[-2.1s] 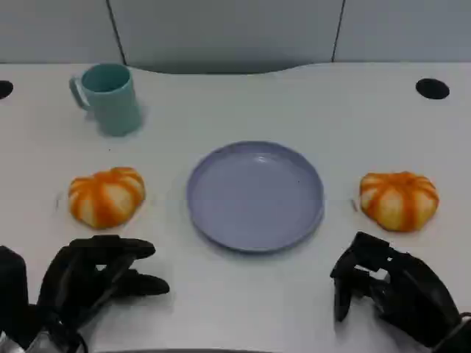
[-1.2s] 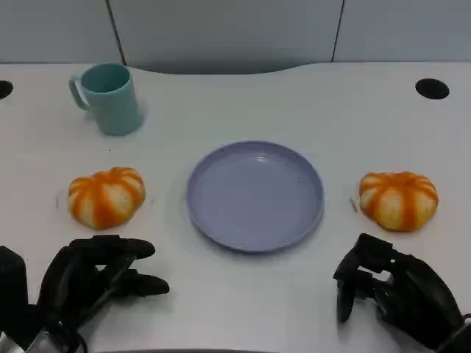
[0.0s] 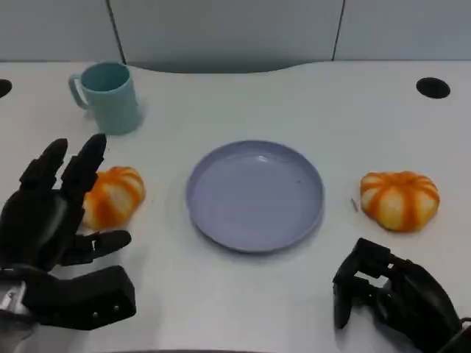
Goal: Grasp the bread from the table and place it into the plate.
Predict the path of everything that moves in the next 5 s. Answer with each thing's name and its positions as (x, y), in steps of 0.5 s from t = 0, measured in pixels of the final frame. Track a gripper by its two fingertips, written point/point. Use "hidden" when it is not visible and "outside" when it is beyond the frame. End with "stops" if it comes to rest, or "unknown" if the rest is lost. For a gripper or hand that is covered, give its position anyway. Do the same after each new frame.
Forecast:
orange striped bread bun: (107, 198) (107, 198) (107, 198) (107, 198) (107, 198) (107, 199) (109, 199) (113, 201) (113, 201) (118, 201) (130, 203)
left gripper: (130, 237)/(101, 136) (122, 241)/(93, 147) (127, 241)/(103, 151) (127, 234)/(109, 154) (123, 226)/(107, 166) (123, 217)/(107, 187) (122, 209)/(107, 196) (122, 207)/(106, 183) (122, 208)/(105, 174) (129, 205)/(113, 181) (141, 207)/(129, 182)
right gripper: (354, 296)/(339, 326) (355, 296)/(341, 326) (355, 297)/(341, 328) (357, 298)/(343, 329) (358, 297)/(344, 328) (356, 295)/(342, 326) (355, 292)/(341, 323) (354, 289)/(339, 319) (354, 286)/(339, 316) (354, 284)/(340, 315) (357, 282)/(343, 312)

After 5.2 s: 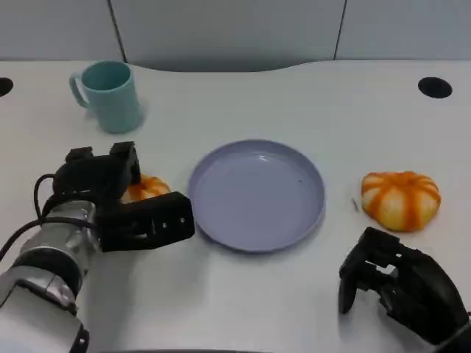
orange striped bread bun: (135, 204) (142, 211) (142, 214) (136, 214) (138, 215) (140, 217) (139, 216) (138, 217) hidden (135, 218) (135, 218)
left gripper: (146, 207)/(135, 182) (152, 211)/(143, 195) (153, 209)/(143, 199) (149, 199)/(137, 188) (149, 192)/(140, 172) (149, 184)/(144, 155) (155, 197)/(146, 175) (159, 204)/(146, 194) (167, 200)/(148, 200) (166, 199)/(147, 192) (161, 202)/(142, 182)
right gripper: (358, 281)/(344, 311) (358, 280)/(343, 309) (357, 278)/(343, 308) (357, 277)/(342, 306) (357, 274)/(343, 304) stops

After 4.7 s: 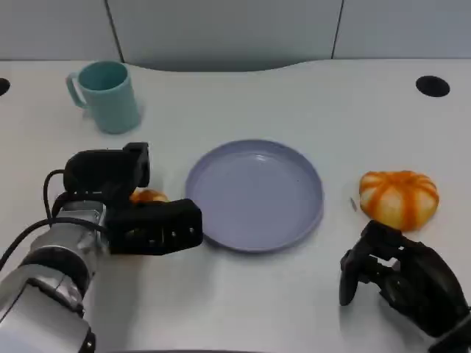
left gripper: (159, 204)/(144, 185) (162, 201)/(141, 179) (163, 200)/(143, 178) (163, 200)/(142, 177) (166, 199)/(148, 169) (166, 200)/(151, 171) (160, 209)/(151, 182) (155, 215)/(150, 192) (156, 215)/(149, 195) (159, 212)/(151, 196) (165, 214)/(159, 207)

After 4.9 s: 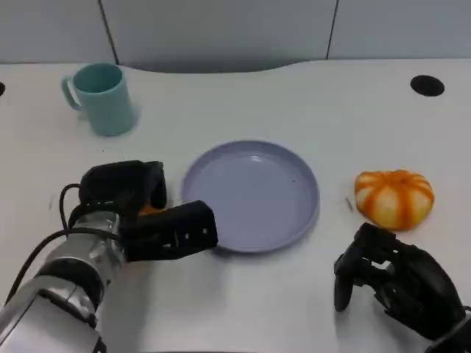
orange striped bread bun: (137, 226) (136, 225) (133, 218) (131, 210) (132, 210) (133, 210) (133, 209) (133, 206) (133, 202) (135, 207) (137, 215)
left gripper: (166, 214)/(159, 207) (164, 215)/(160, 210) (160, 208)/(153, 205) (155, 200)/(144, 197) (168, 179)/(153, 171) (182, 159)/(162, 145) (190, 148)/(166, 127) (172, 177)/(155, 145) (154, 206)/(143, 162) (152, 218)/(146, 176) (154, 226)/(152, 190)
right gripper: (354, 278)/(340, 309) (355, 279)/(341, 309) (354, 279)/(340, 310) (354, 279)/(340, 310) (353, 277)/(339, 308) (351, 276)/(337, 306) (350, 274)/(336, 305) (351, 275)/(337, 306) (352, 276)/(338, 307) (353, 286)/(339, 318) (355, 298)/(340, 331)

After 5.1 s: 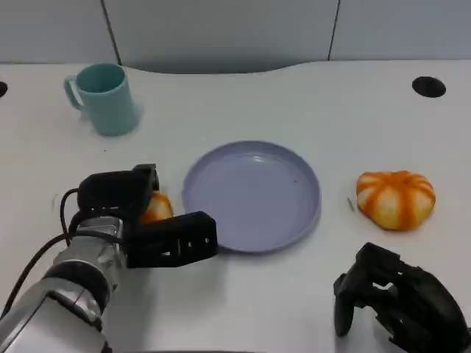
orange striped bread bun: (138, 216) (138, 218) (123, 178) (145, 145) (201, 144) (248, 163) (236, 183) (243, 193) stops
left gripper: (155, 227)/(153, 193) (153, 223)/(155, 196) (142, 186)/(140, 154) (160, 156)/(160, 121) (204, 160)/(216, 121) (240, 180)/(264, 136) (229, 189)/(247, 129) (220, 181)/(224, 100) (198, 203)/(188, 137) (176, 226)/(152, 175) (159, 243)/(124, 204)
right gripper: (355, 300)/(341, 333) (356, 299)/(341, 331) (351, 285)/(337, 317) (346, 276)/(332, 307) (340, 269)/(325, 300) (335, 264)/(319, 295) (334, 265)/(317, 297) (334, 265)/(317, 296) (337, 268)/(321, 298) (340, 270)/(324, 299) (342, 273)/(327, 301)

